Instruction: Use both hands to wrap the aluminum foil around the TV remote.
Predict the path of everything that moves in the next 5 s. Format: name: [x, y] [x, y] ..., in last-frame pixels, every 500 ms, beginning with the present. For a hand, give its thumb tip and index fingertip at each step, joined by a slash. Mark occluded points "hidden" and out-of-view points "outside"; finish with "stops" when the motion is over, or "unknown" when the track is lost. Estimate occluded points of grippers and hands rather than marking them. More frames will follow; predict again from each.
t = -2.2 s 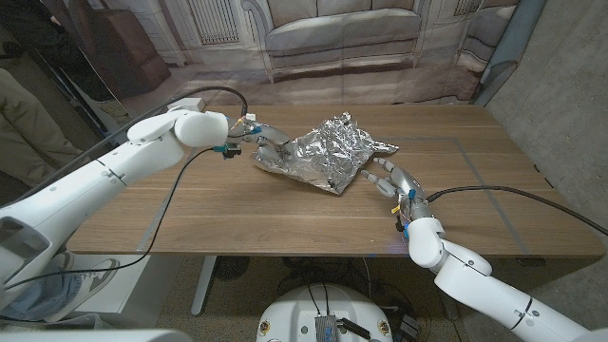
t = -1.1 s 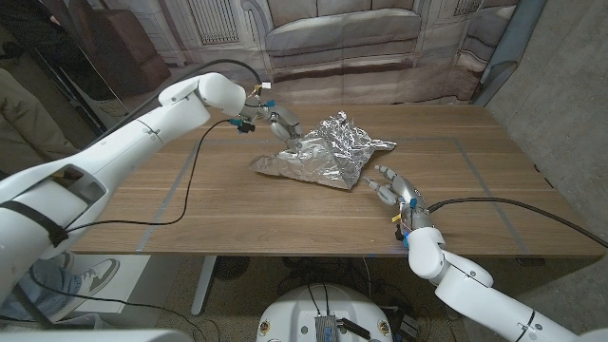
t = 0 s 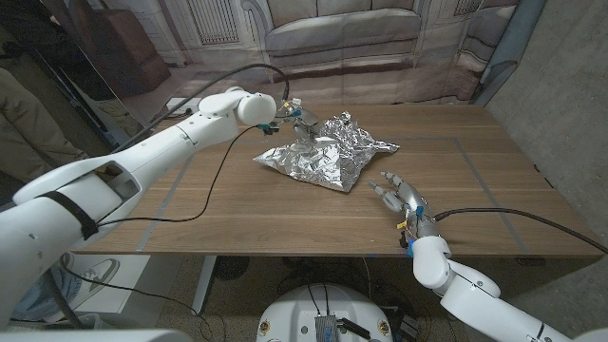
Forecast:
crumpled aluminum foil: [330, 154] [332, 154] [334, 155] [339, 155] [348, 154] stops
left robot hand: [312, 144]/[319, 136] [320, 152]/[331, 141] [327, 160]/[338, 150] [332, 168]/[341, 155] [335, 171]/[342, 157] [335, 171]/[341, 156] [330, 166]/[337, 148] [322, 157]/[330, 139] [315, 157]/[325, 139] [304, 164]/[314, 143] [296, 172]/[307, 149]
right robot hand: [370, 183]/[382, 172] [370, 183]/[383, 173] [370, 184]/[383, 174] [371, 186]/[383, 177] [371, 185]/[384, 176] [371, 184]/[384, 175] [369, 183]/[381, 174] [371, 178]/[380, 166] [370, 171]/[379, 160] stops

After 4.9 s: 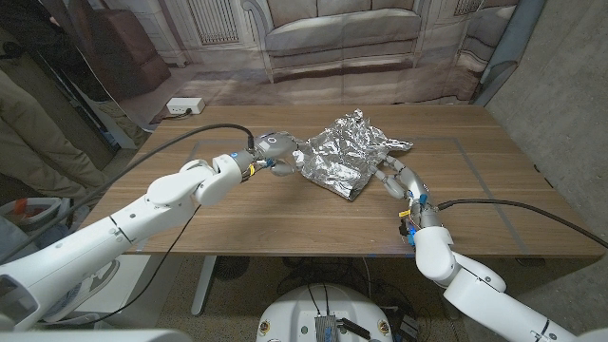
crumpled aluminum foil: [348, 155] [348, 155] [348, 155] [348, 155] [348, 153] [342, 149] [328, 150] stops
left robot hand: [295, 171]/[306, 147] [303, 178]/[313, 156] [312, 184]/[320, 166] [317, 188]/[326, 170] [323, 185]/[329, 171] [327, 181]/[332, 164] [324, 174]/[328, 157] [328, 169]/[333, 157] [326, 165]/[333, 154] [323, 163]/[329, 152] [322, 161]/[328, 151]
right robot hand: [372, 169]/[381, 156] [371, 169]/[381, 156] [370, 168]/[380, 157] [371, 169]/[380, 157] [373, 170]/[381, 159] [374, 169]/[387, 161] [376, 169]/[387, 161] [376, 171]/[387, 163] [377, 173]/[387, 165] stops

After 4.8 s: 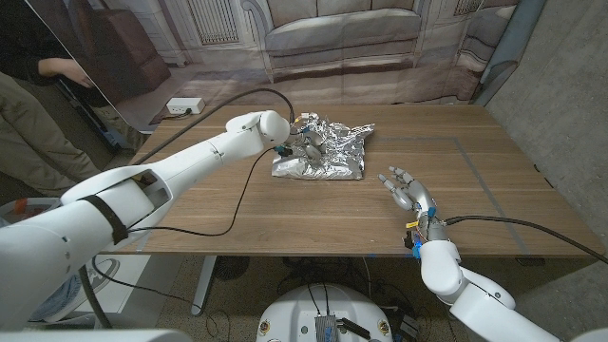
crumpled aluminum foil: [321, 150] [328, 149] [334, 155] [334, 155] [334, 155] [334, 155] [334, 155] [334, 155] [334, 155] [337, 154] [340, 156]
left robot hand: [321, 161]/[327, 151] [323, 161]/[329, 150] [327, 163]/[334, 152] [322, 158]/[333, 146] [311, 162]/[324, 149] [300, 166]/[315, 153] [289, 170]/[306, 156] [295, 175]/[309, 160] [298, 178]/[310, 161] stops
right robot hand: [379, 175]/[389, 167] [379, 176]/[389, 168] [378, 175]/[389, 168] [377, 173]/[388, 164] [358, 174]/[371, 162] [339, 176]/[355, 161] [320, 178]/[339, 159] [319, 182]/[335, 163] [322, 185]/[334, 166] [325, 187]/[336, 168] [330, 187]/[338, 168]

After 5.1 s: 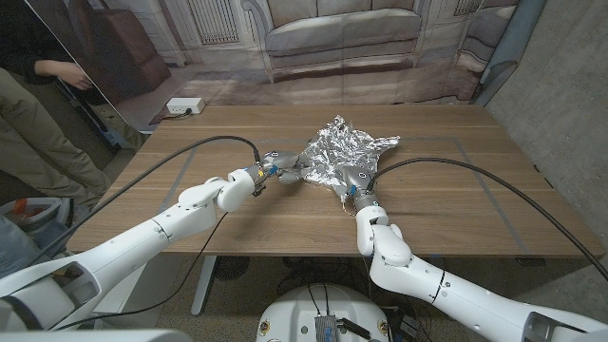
crumpled aluminum foil: [340, 157] [342, 158] [344, 160] [345, 162] [346, 164] [348, 163] [352, 161] [353, 163] [356, 158] [359, 152] [361, 153]
left robot hand: [302, 177]/[311, 164] [303, 175]/[312, 164] [305, 171]/[314, 160] [308, 165]/[316, 156] [311, 159]/[318, 152] [313, 155]/[320, 150] [315, 152]/[322, 147] [314, 152]/[323, 144] [313, 150]/[321, 140] [312, 147]/[319, 136] [312, 144]/[318, 130]
right robot hand: [332, 187]/[338, 168] [335, 188]/[340, 167] [338, 187]/[342, 165] [340, 182]/[345, 164] [342, 178]/[348, 162] [343, 175]/[351, 161] [353, 172]/[359, 161] [352, 168]/[360, 158] [352, 167]/[359, 157] [351, 166]/[357, 156] [353, 161]/[362, 152]

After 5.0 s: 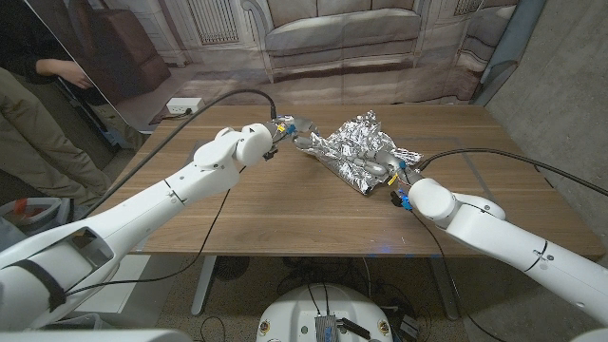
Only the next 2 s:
left robot hand: [312, 144]/[318, 130] [310, 141]/[314, 127] [303, 126]/[303, 114] [291, 109]/[289, 100] [281, 104]/[280, 95]
right robot hand: [353, 161]/[362, 152] [361, 156]/[364, 146] [373, 142]/[370, 133] [383, 135]/[386, 124] [383, 134]/[388, 123]

